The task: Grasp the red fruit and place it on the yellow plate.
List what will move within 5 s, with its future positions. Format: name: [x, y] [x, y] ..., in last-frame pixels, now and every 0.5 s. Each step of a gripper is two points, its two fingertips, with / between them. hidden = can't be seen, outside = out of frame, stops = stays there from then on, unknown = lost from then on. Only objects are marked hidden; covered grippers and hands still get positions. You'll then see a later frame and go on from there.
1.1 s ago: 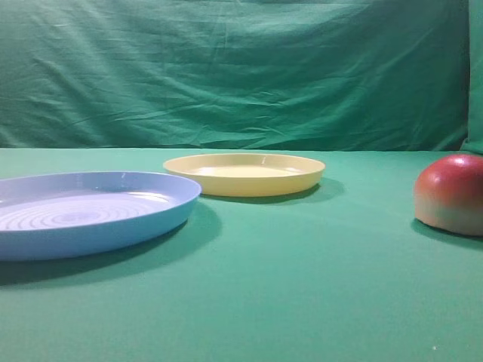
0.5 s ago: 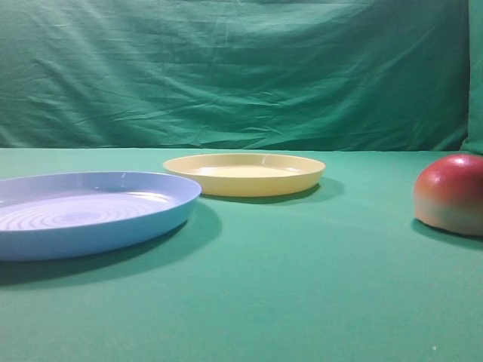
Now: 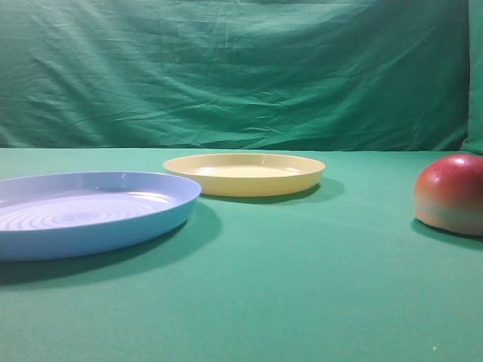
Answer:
red fruit: [459, 195] [459, 195] [459, 195] [459, 195] [459, 195] [459, 195] [459, 195] [459, 195] [459, 195] [449, 183] [360, 94]
black robot gripper: outside outside outside outside outside outside [460, 92]/[481, 98] [445, 119]/[481, 121] [423, 158]/[481, 154] [410, 211]/[473, 199] [328, 115]/[385, 109]

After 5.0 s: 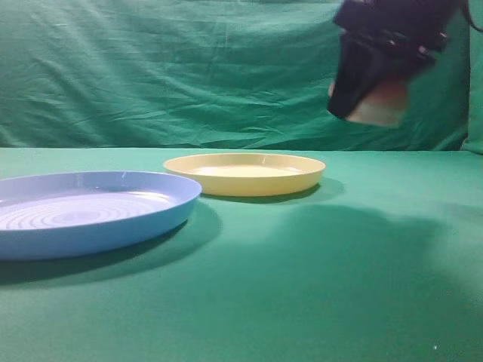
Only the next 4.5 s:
red fruit: [370, 93] [255, 110] [241, 134] [228, 157] stops
black robot gripper: [337, 114]/[395, 108] [229, 121]/[275, 118] outside outside outside outside outside outside outside outside

